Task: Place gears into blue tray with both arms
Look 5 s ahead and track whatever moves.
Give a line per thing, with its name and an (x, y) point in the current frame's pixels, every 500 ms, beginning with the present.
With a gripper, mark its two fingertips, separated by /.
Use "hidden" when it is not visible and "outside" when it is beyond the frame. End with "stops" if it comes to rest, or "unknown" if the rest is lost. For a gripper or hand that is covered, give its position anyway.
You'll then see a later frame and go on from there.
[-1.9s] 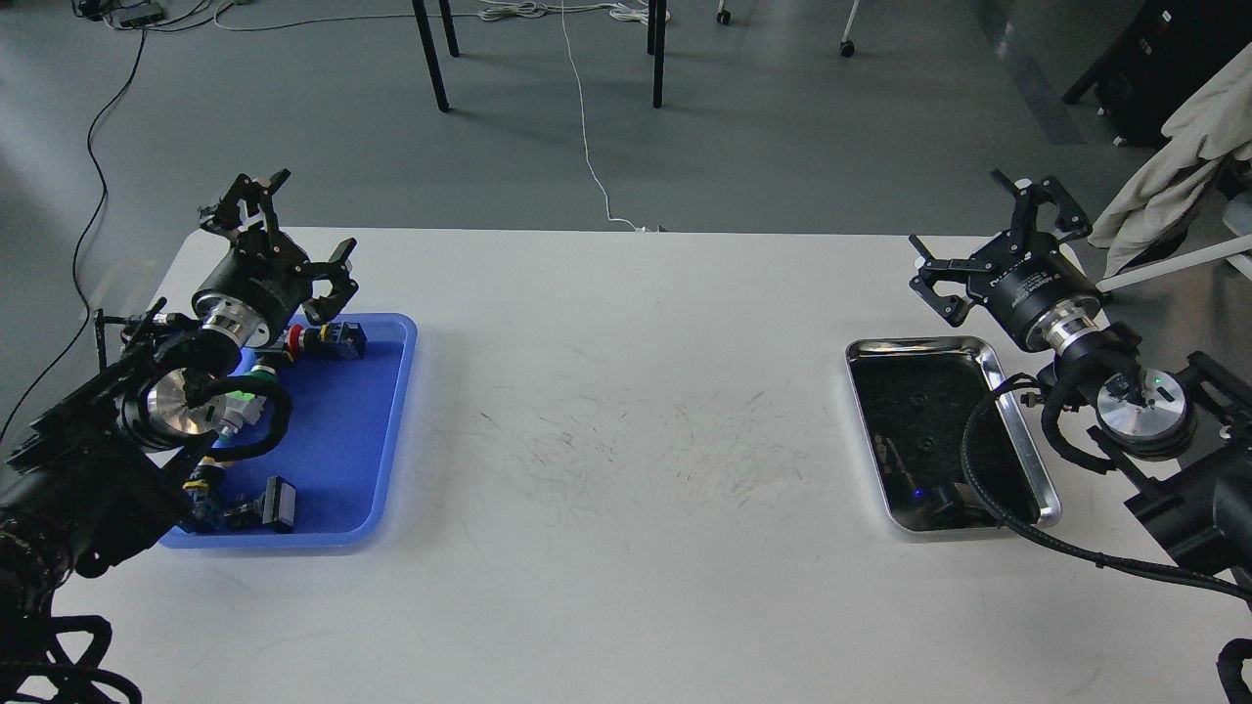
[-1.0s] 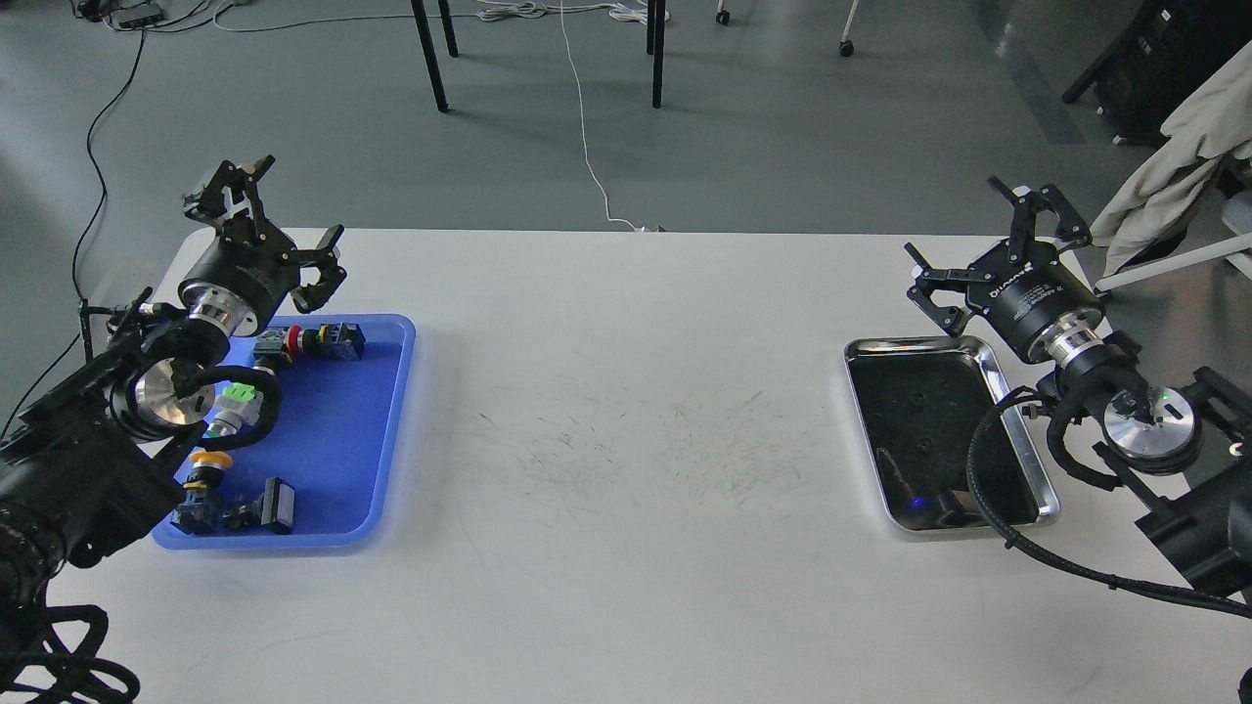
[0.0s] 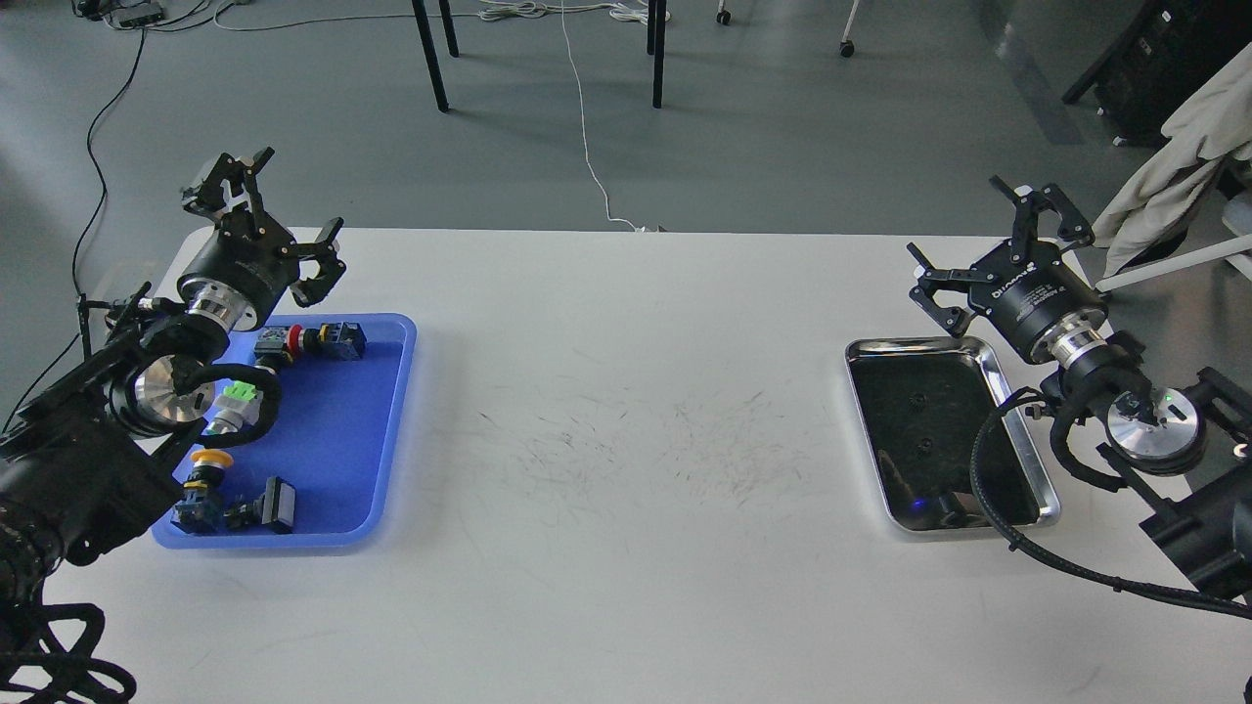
small black gear: (884, 401) (884, 401) (884, 401) (884, 401) (884, 401) (884, 401) (884, 401) (884, 401) (885, 395) (887, 385) (886, 367)
robot's left gripper: (264, 158)/(331, 219) (250, 155)/(317, 218) (226, 147)/(295, 212) stops
robot's right gripper: (990, 181)/(914, 241) (993, 179)/(925, 249) (978, 204)/(971, 287) (900, 303)/(965, 337) (885, 351)/(955, 361) (875, 379)/(938, 386) (886, 392)/(939, 397) (885, 394)/(927, 397) (903, 406)/(911, 407) (907, 392)/(908, 392) (902, 365)/(904, 365)

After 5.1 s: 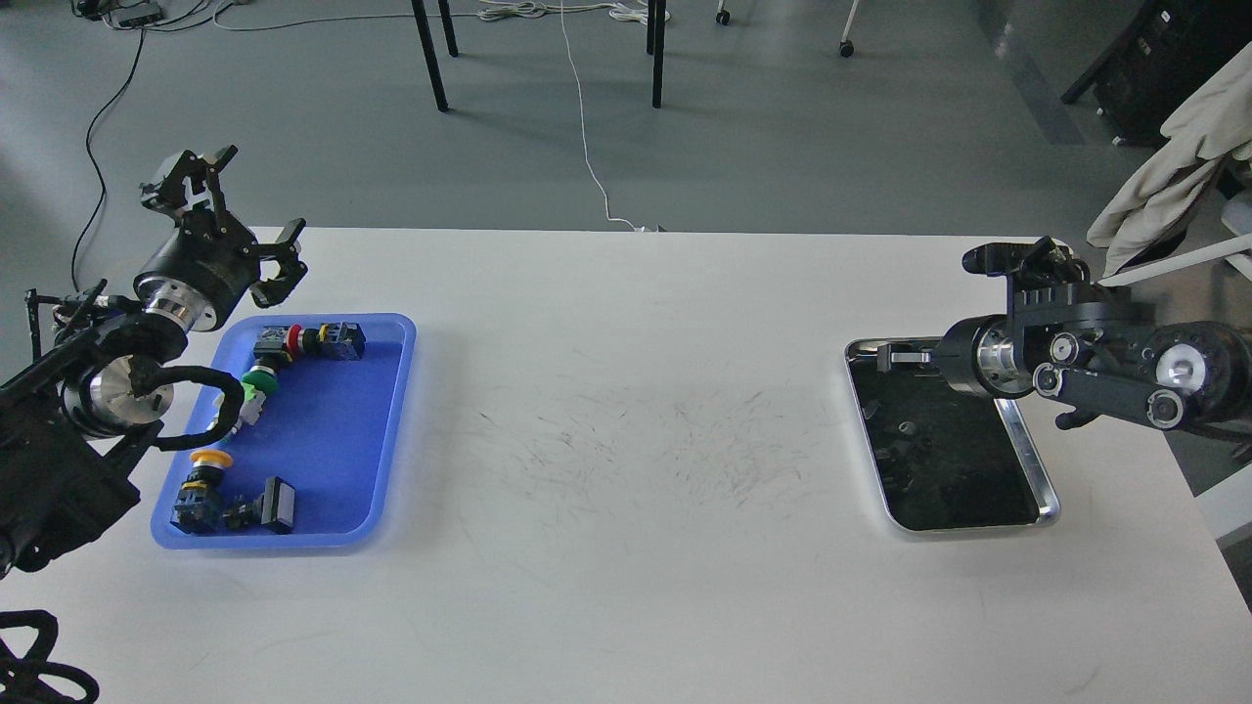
small black gear: (884, 360) (773, 331) (619, 352) (588, 360) (572, 386) (523, 442) (470, 452) (453, 445) stops
robot's left gripper: (227, 156)/(293, 221) (225, 157)/(291, 222) (224, 154)/(290, 219) (223, 157)/(289, 221) (223, 158)/(290, 222) (224, 157)/(290, 222) (222, 161)/(288, 225) (212, 162)/(279, 226) (183, 128)/(248, 201) (262, 122)/(291, 209) (417, 346)/(365, 345)
robot's right gripper: (898, 359)/(899, 360) (780, 334)/(781, 334) (628, 356)/(629, 356) (598, 362)/(600, 362) (568, 399)/(572, 401) (559, 419)/(585, 431) (541, 394)/(591, 421) (574, 222)/(606, 285) (738, 105)/(704, 185) (1039, 172)/(959, 227) (1053, 210)/(972, 262)

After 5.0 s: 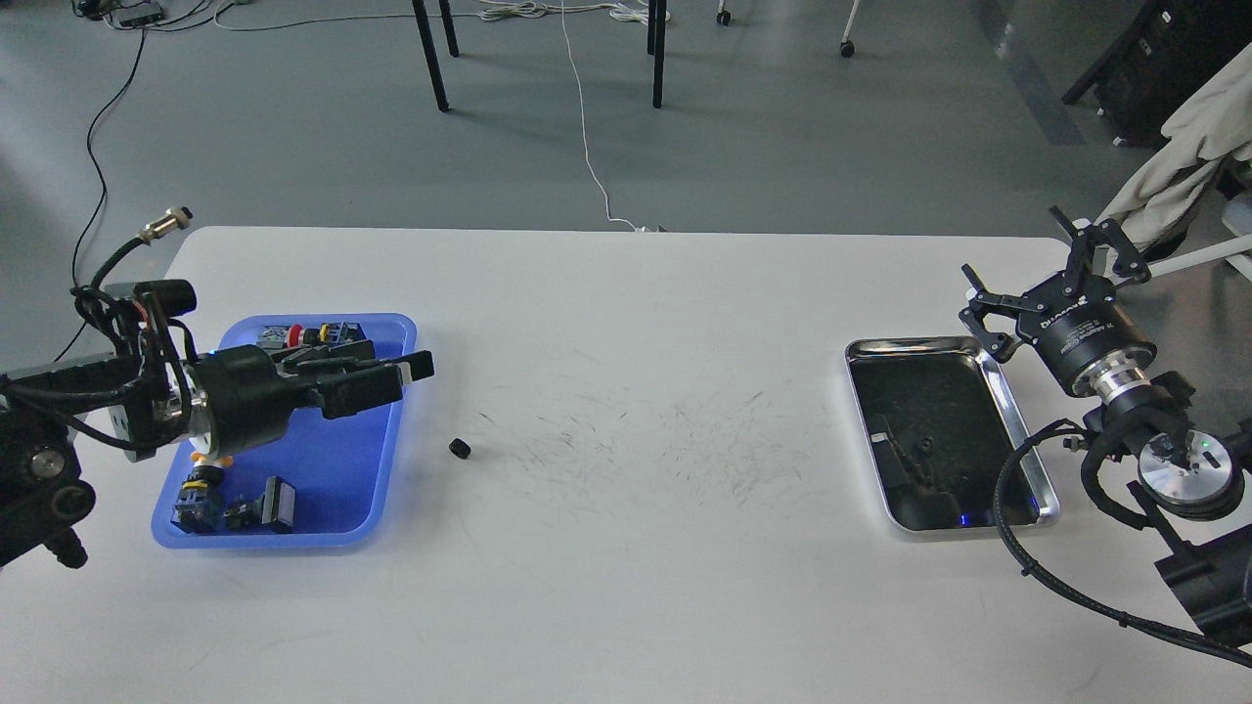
small black gear: (460, 448) (458, 448) (458, 448) (458, 448) (458, 448) (458, 448) (458, 448) (458, 448) (454, 446) (440, 438) (395, 410)
robot's left gripper: (420, 351)/(368, 347) (495, 441)/(447, 380) (476, 450)/(432, 397) (489, 457)/(449, 411) (477, 467)/(441, 428) (468, 458)/(445, 434) (469, 456)/(448, 433) (468, 458)/(451, 439) (464, 456)/(449, 440) (460, 451)/(450, 439) (459, 435)/(449, 425)
robot's right gripper: (1052, 210)/(971, 262) (1045, 213)/(966, 265) (1042, 213)/(963, 266) (1042, 212)/(963, 265) (1047, 210)/(968, 264) (1029, 218)/(954, 273) stops

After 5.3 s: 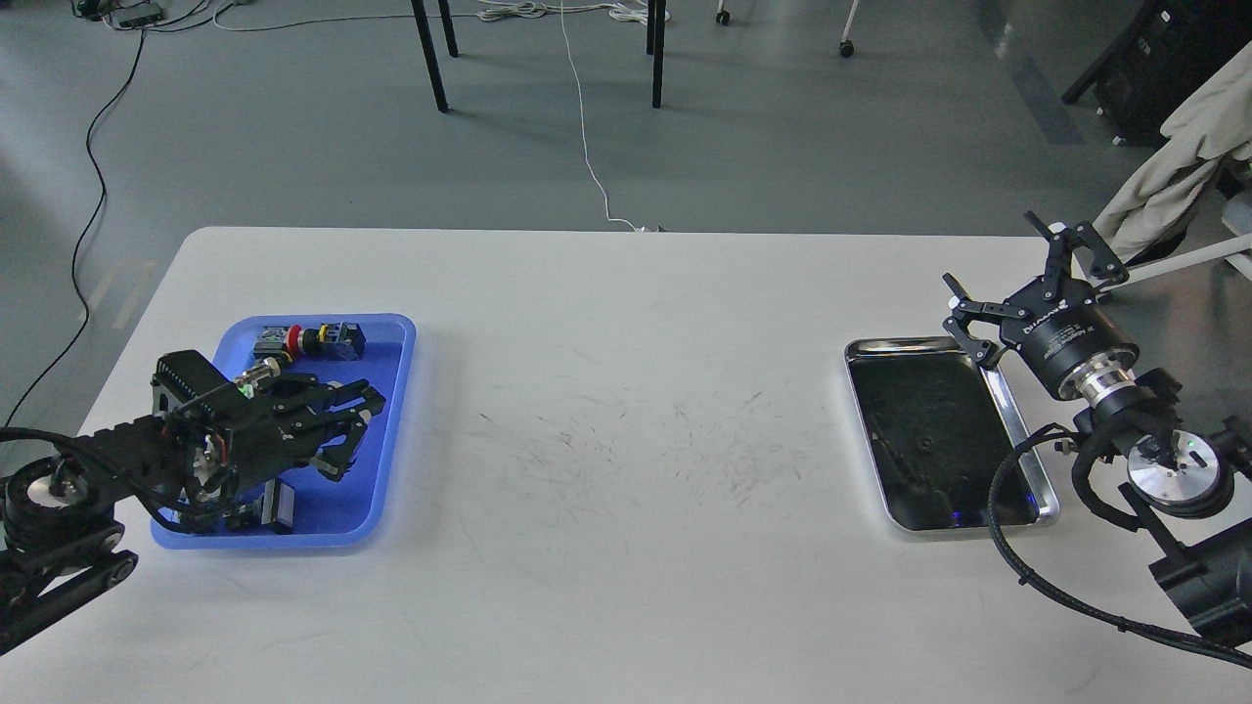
small black gear: (366, 393) (330, 409) (329, 436) stops
robot's left gripper: (386, 405)/(376, 395) (321, 424)/(309, 417) (350, 453)/(297, 420) (355, 430)/(296, 397) (381, 325)/(321, 318) (352, 151)/(342, 215) (348, 147)/(360, 223) (351, 172)/(367, 248) stops
robot's right gripper: (1027, 216)/(952, 271) (1025, 217)/(950, 272) (1025, 218)/(950, 273) (1026, 220)/(951, 275) (1024, 211)/(949, 266) (1043, 160)/(963, 225) (912, 229)/(921, 300) (916, 385)/(980, 401) (907, 436)/(973, 438) (890, 438)/(955, 433) (888, 447)/(942, 440)

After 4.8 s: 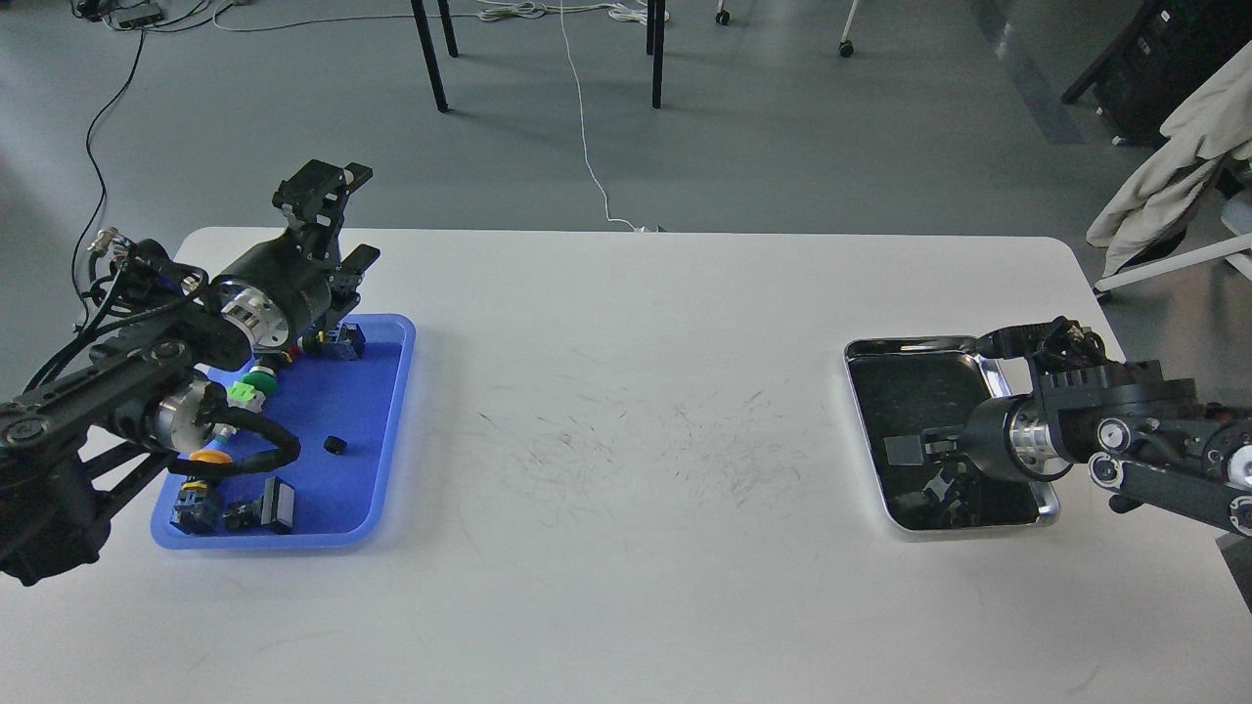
small black gear: hidden hidden (911, 445) (853, 408) (636, 366) (592, 406) (580, 429) (580, 447) (581, 462) stops
robot's left gripper: (356, 171)/(367, 246) (352, 171)/(364, 245) (350, 170)/(361, 245) (354, 172)/(365, 246) (353, 170)/(363, 244) (354, 164)/(364, 239) (357, 167)/(367, 241) (357, 165)/(367, 240) (356, 166)/(366, 240) (331, 165)/(337, 239) (454, 293)/(410, 320)
robot's right gripper: (888, 446)/(950, 438) (901, 450)/(928, 445) (918, 450)/(919, 450) (875, 381)/(876, 381) (648, 362)/(649, 362) (598, 406)/(599, 406) (576, 433)/(577, 433) (560, 460)/(597, 458) (550, 436)/(613, 433) (569, 243)/(618, 286) (934, 150)/(871, 217)

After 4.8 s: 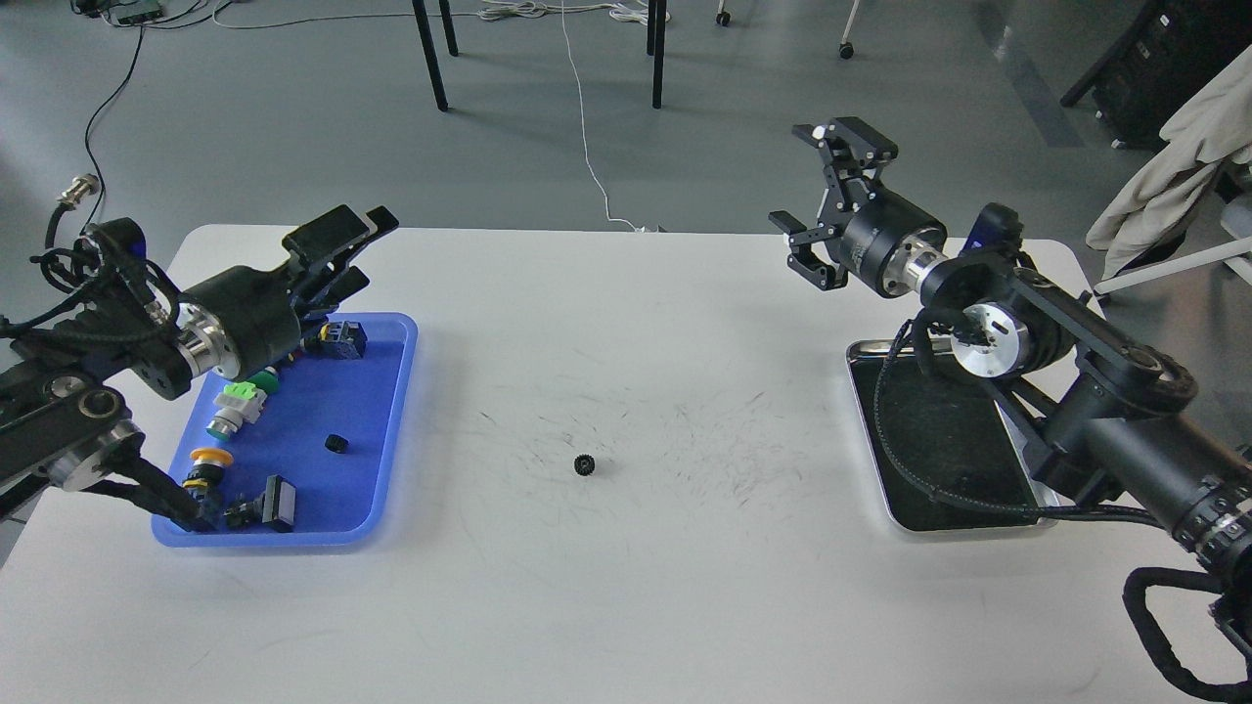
small black gear: (583, 465) (583, 465) (583, 465) (583, 465) (583, 465) (581, 465) (420, 392) (344, 391) (340, 402) (346, 413) (346, 415)
robot's left gripper: (381, 214)/(358, 271) (577, 408)/(522, 372) (623, 488)/(574, 431) (630, 480)/(593, 440) (612, 477)/(588, 453) (586, 470)/(583, 467) (429, 391)/(426, 388) (345, 390)/(340, 386) (354, 407)/(330, 391) (360, 412)/(305, 378) (334, 215)/(269, 217)
robot's right gripper: (799, 130)/(774, 209) (1021, 250)/(943, 297) (1003, 251)/(925, 300) (999, 239)/(921, 289) (1000, 233)/(921, 284) (1004, 232)/(924, 283) (1002, 230)/(923, 282) (1000, 230)/(922, 282) (1007, 230)/(928, 282) (1007, 231)/(928, 283) (1027, 188)/(945, 247)

